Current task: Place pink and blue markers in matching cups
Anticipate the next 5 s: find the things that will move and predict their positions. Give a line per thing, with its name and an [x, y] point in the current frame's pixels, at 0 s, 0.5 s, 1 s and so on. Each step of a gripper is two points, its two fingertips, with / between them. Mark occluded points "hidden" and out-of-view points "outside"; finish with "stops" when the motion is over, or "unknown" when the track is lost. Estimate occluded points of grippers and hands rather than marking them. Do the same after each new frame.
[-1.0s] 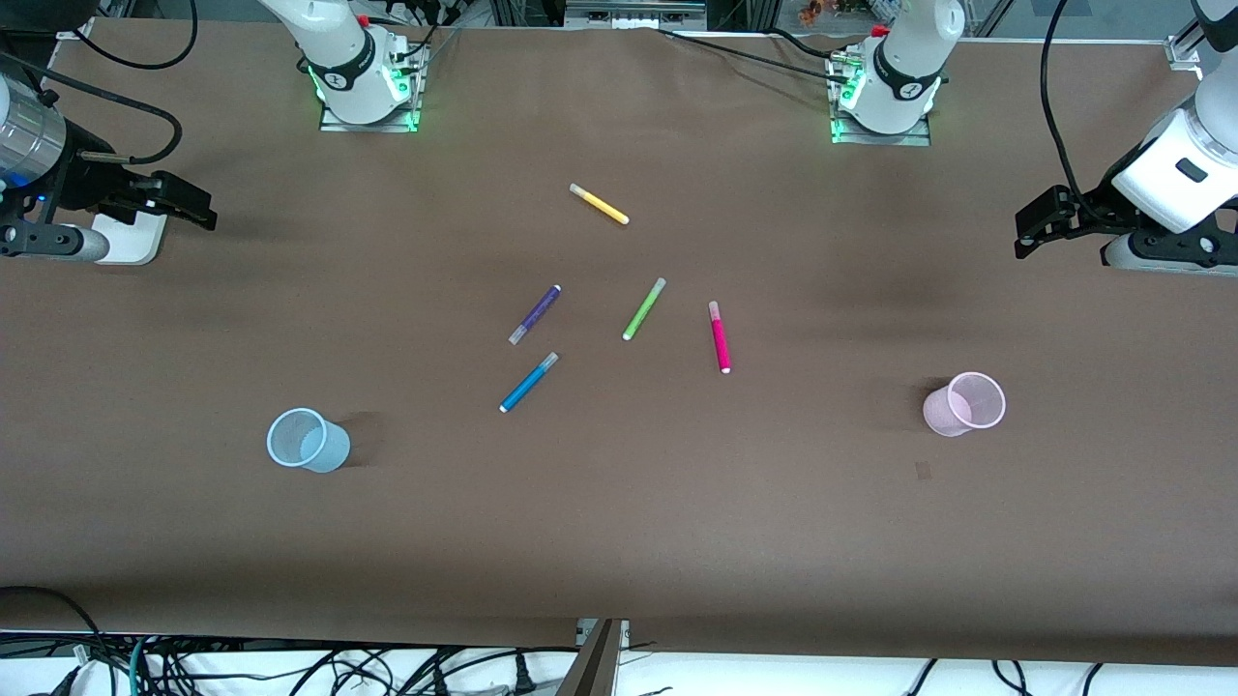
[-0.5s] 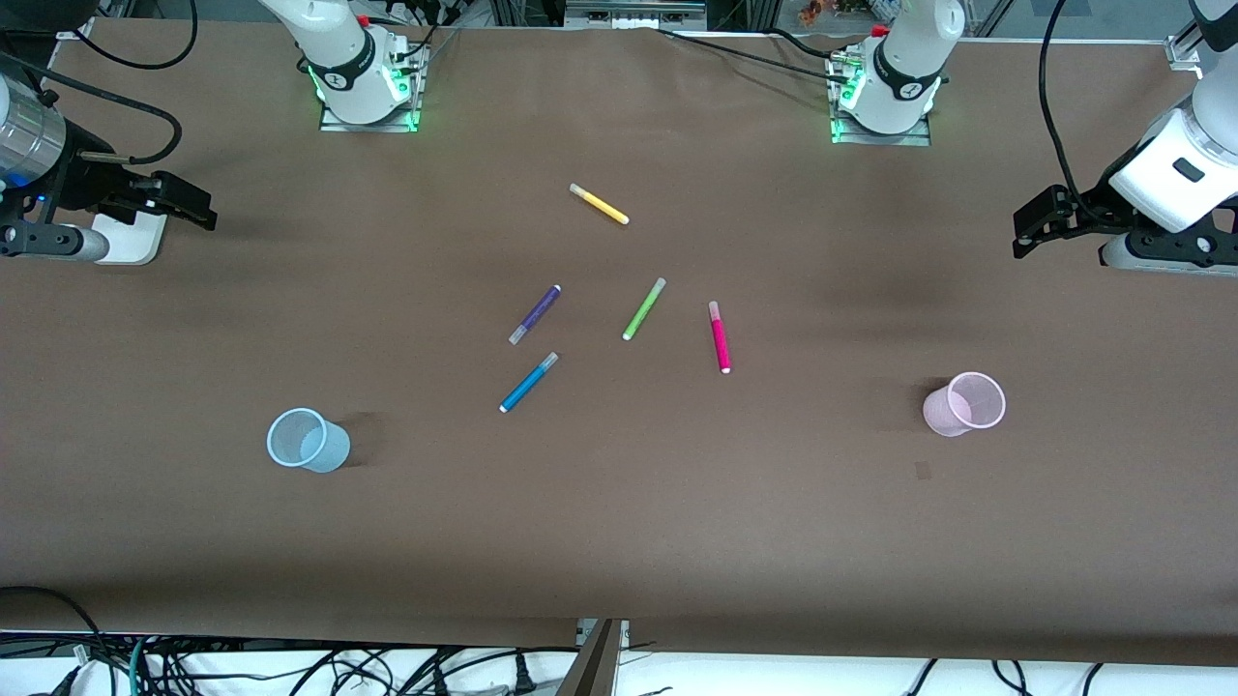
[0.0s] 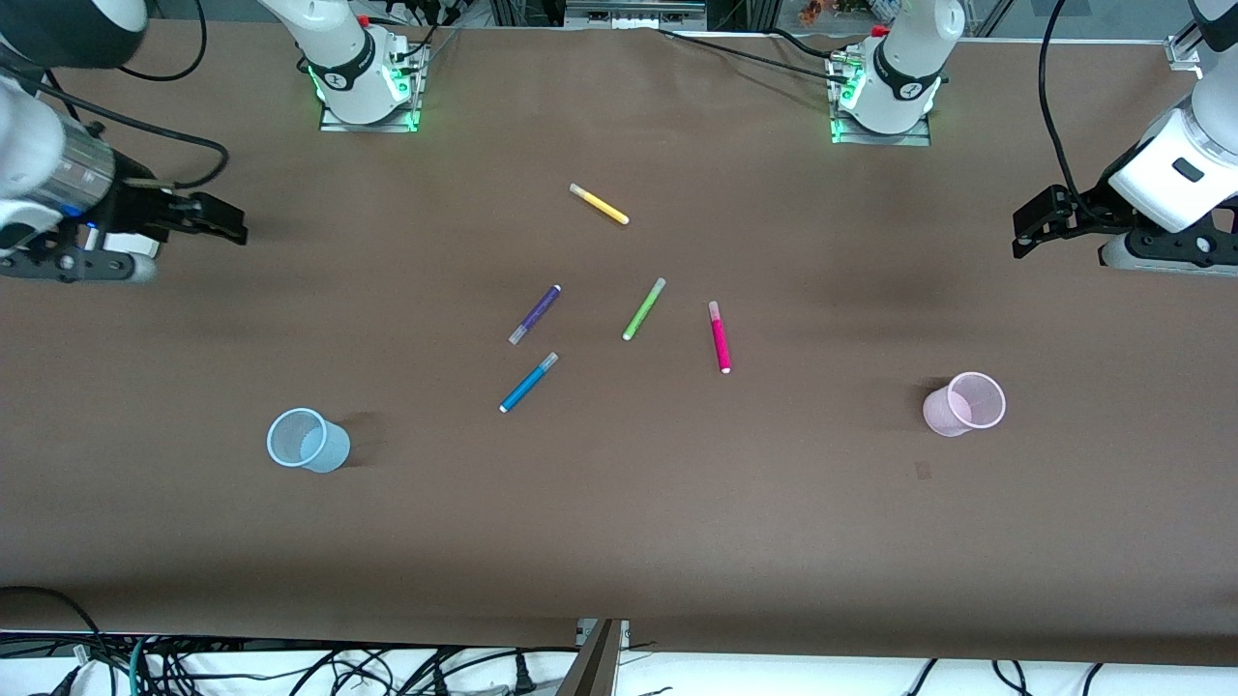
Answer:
blue marker: [528, 383] [528, 383] [528, 383] [528, 383] [528, 383] [528, 383] [512, 391] [450, 389] [341, 374] [318, 385] [299, 397]
robot's left gripper: [1016, 252]/[1095, 258] [979, 245]/[1053, 254] [891, 260]/[959, 267] [772, 308]/[830, 313] [714, 313]/[765, 321] [702, 312]/[750, 322] [688, 304]/[733, 312] [704, 311]/[720, 314] [730, 308]/[739, 309] [800, 296]/[810, 297] [919, 278]/[930, 282]
robot's right gripper: [167, 235]/[239, 238] [241, 269]/[308, 281] [364, 322]/[417, 347] [456, 353]/[501, 380] [493, 369]/[534, 395] [517, 372]/[552, 394] [526, 392]/[533, 397] [453, 387]/[461, 392] [336, 373]/[344, 377] [303, 388]/[308, 393] [298, 397]/[301, 403]

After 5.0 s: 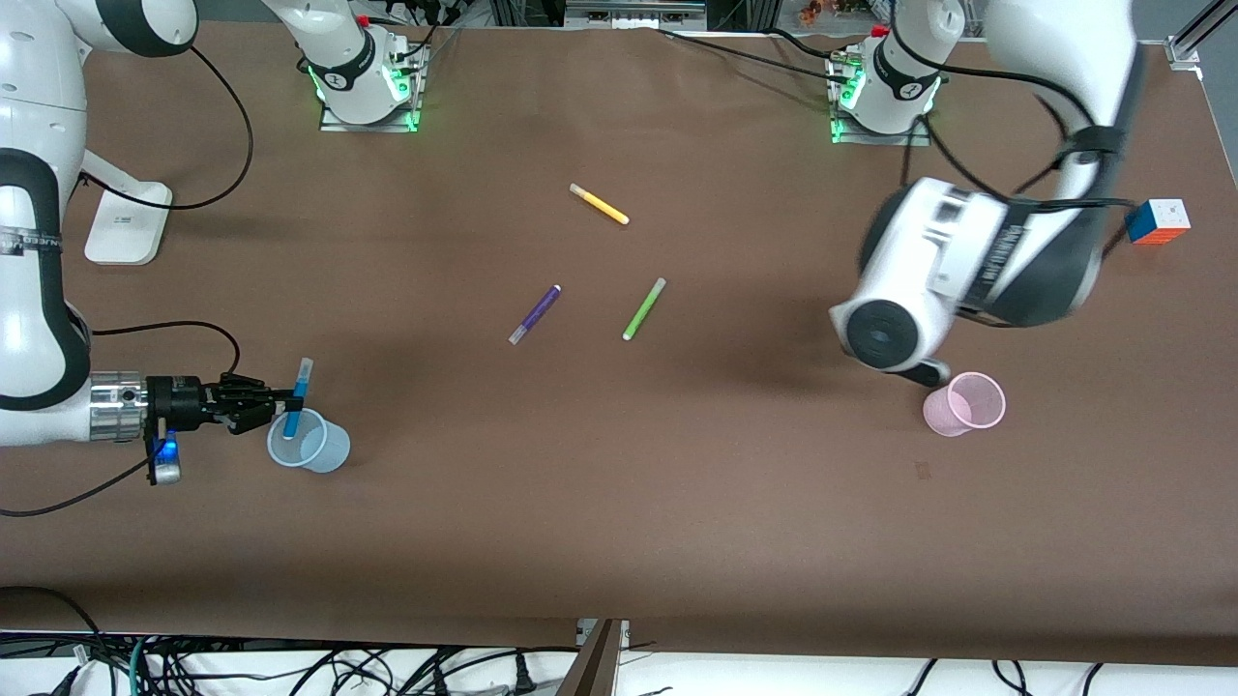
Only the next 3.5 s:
blue marker: [298, 398] [300, 406] [307, 435] stops
pink marker: hidden hidden hidden [1008, 384] [986, 402] hidden [961, 398] [961, 398]
robot's left gripper: [930, 277]/[942, 280] [1046, 275]/[1059, 281] [1041, 317]/[1051, 325] [1040, 345]/[1048, 354] [1026, 365]/[1034, 375] [1011, 353]/[1048, 395] [988, 328]/[1050, 360] [946, 310]/[1022, 321]
robot's right gripper: [300, 397]/[302, 403] [296, 399]/[299, 409] [286, 394]/[292, 412] [193, 333]/[223, 347] [135, 243]/[191, 255] [142, 231]/[213, 242] [142, 222]/[214, 232] [143, 222]/[215, 232]

